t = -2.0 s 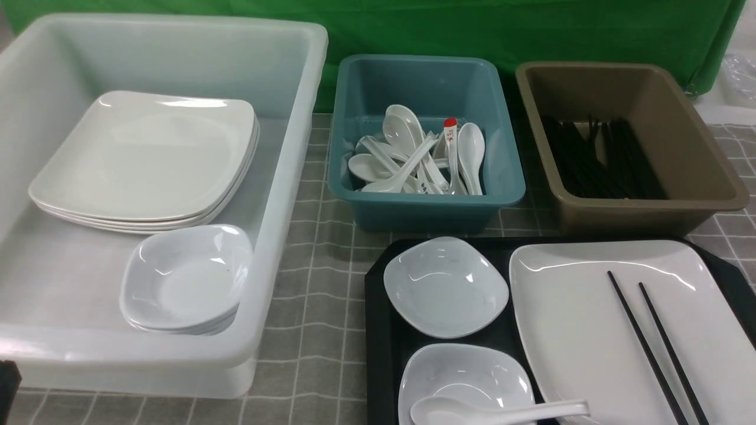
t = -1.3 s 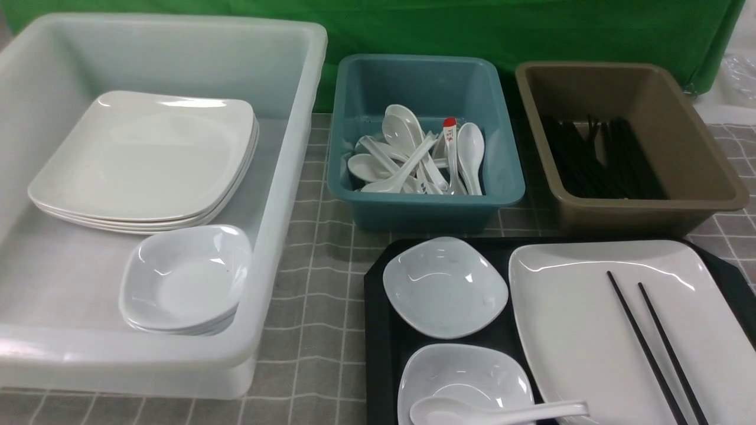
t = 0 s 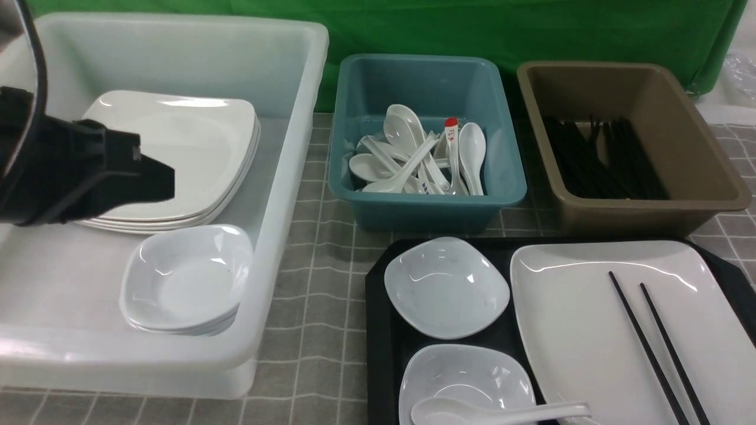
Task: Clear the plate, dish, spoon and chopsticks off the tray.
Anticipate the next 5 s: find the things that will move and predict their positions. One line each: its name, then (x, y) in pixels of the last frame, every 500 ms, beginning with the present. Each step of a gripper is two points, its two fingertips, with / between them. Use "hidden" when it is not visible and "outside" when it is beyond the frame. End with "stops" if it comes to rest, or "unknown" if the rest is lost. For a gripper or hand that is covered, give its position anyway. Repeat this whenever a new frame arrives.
black chopstick: (648, 351) (648, 351) (648, 351) (660, 349) (652, 336) (654, 83) (622, 103) (607, 165) stops
black chopstick: (675, 358) (675, 358) (675, 358) (673, 357) (660, 345) (658, 96) (630, 110) (622, 161) stops
white soup spoon: (491, 413) (491, 413) (491, 413) (491, 413) (491, 413) (491, 413) (491, 413) (491, 413) (492, 409) (495, 400) (488, 276)
robot's left gripper: (170, 184)/(170, 183) (168, 192)/(168, 192) (350, 330)/(350, 330) (383, 363)/(383, 363) (410, 296)/(410, 296) (465, 87)/(465, 87) (469, 228)/(469, 228) (451, 317)/(451, 318) (515, 377)/(528, 406) (503, 391)/outside (497, 334)/(513, 358)
robot's right gripper: outside outside (651, 358)/(713, 358) (652, 371)/(678, 370) (649, 355)/(662, 354) (642, 71)/(655, 71) (610, 76)/(629, 76) (695, 133)/(700, 132) outside outside outside

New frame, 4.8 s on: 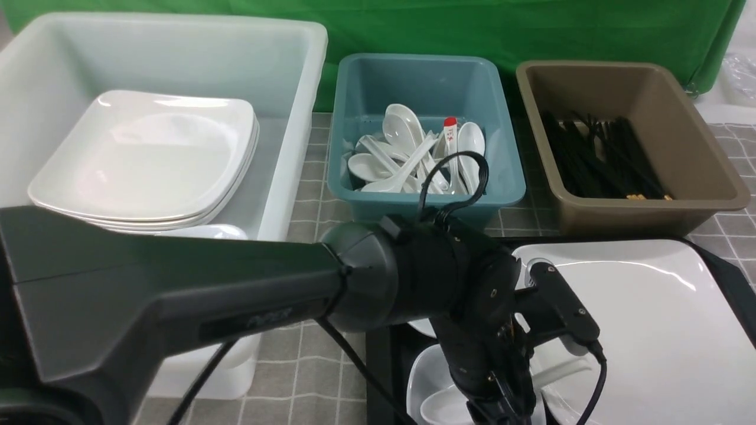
white soup spoon: (496, 394) (475, 98) (422, 72) (409, 169) hidden hidden hidden hidden (399, 170) stops
small white dish: (475, 394) (475, 394) (475, 394) (475, 394) (475, 394) (475, 394) (477, 397) (477, 290) (257, 169) (167, 242) (178, 271)
robot's left gripper: (498, 396)/(510, 421) (474, 108)/(496, 121) (423, 78)/(447, 88) (404, 114)/(429, 121) (431, 334)/(435, 337) (418, 344)/(456, 373) (431, 372)/(444, 381) (455, 269)/(458, 270) (188, 124)/(191, 124) (102, 262)/(105, 259) (59, 274)/(108, 249)
robot's right gripper: outside outside (755, 155)/outside (753, 162)/outside (741, 212)/(748, 209) (725, 314)/(731, 310) (720, 310)/(726, 306) (683, 271)/(685, 269) (464, 242)/(466, 239) (360, 218)/(363, 216) (366, 198)/(368, 195)

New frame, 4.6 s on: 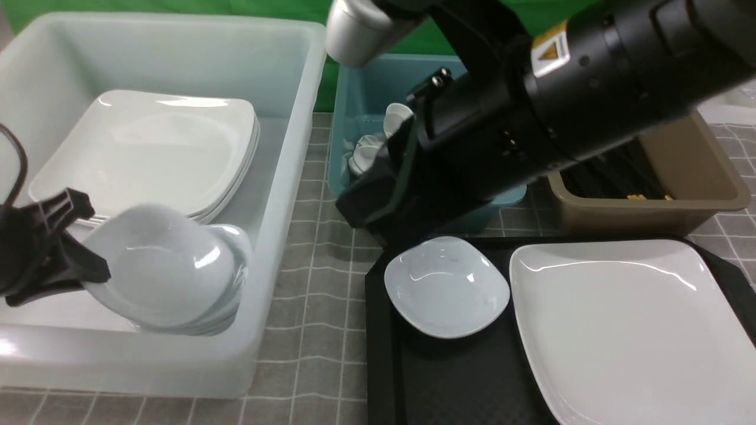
small white dish: (158, 266) (183, 273) stops
small white dish: (446, 287) (446, 287) (446, 287) (448, 287) (449, 287) (429, 255) (227, 108) (169, 217) (178, 266) stops
robot's left gripper: (101, 271)/(106, 267) (34, 251)/(88, 226) (367, 225)/(368, 225) (455, 317)/(473, 341) (440, 317)/(462, 351) (462, 299)/(465, 302) (296, 21)/(300, 22) (196, 229)/(200, 230) (213, 213)/(270, 225) (497, 251)/(499, 251) (494, 276)/(533, 287)
robot's right gripper: (350, 209)/(352, 207) (400, 195)/(402, 193) (678, 195)/(681, 194) (745, 298)/(748, 296) outside (706, 212)/(709, 210) (655, 145)/(657, 144) (464, 225)/(466, 223) (546, 202)/(548, 200) outside (752, 304)/(754, 302)

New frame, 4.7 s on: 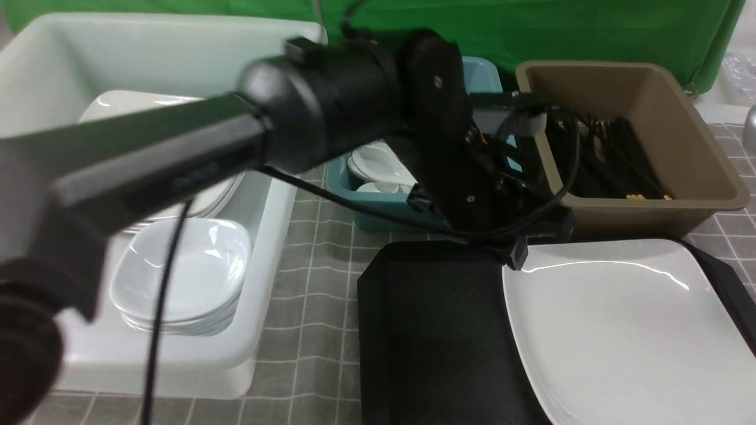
large white square plate: (632, 340) (635, 343) (637, 345) (601, 289) (411, 138) (156, 54) (86, 89) (123, 129) (139, 149) stops
robot's left gripper: (514, 256)/(523, 258) (495, 276)/(540, 287) (525, 277)/(539, 280) (542, 205)/(544, 206) outside outside outside (14, 144)/(30, 131) outside/(8, 126) (218, 18)/(218, 18) (114, 152)/(114, 152)
robot's right gripper: outside (750, 303)/(752, 302) outside (738, 206)/(741, 205) (646, 118)/(648, 117) (418, 129)/(421, 127) (325, 86)/(328, 84) (337, 79)/(339, 77) (343, 78)/(346, 76) outside outside

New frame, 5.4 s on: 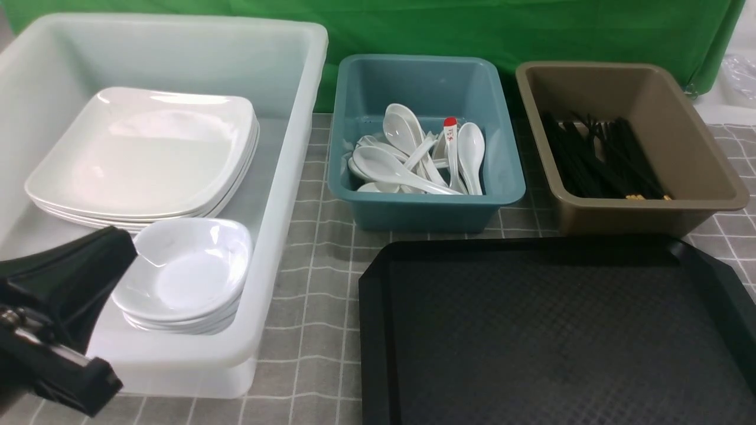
robot's left gripper: (131, 246)/(132, 246) (135, 251)/(136, 251) (120, 255)/(120, 255) outside (8, 375)/(9, 375) stops

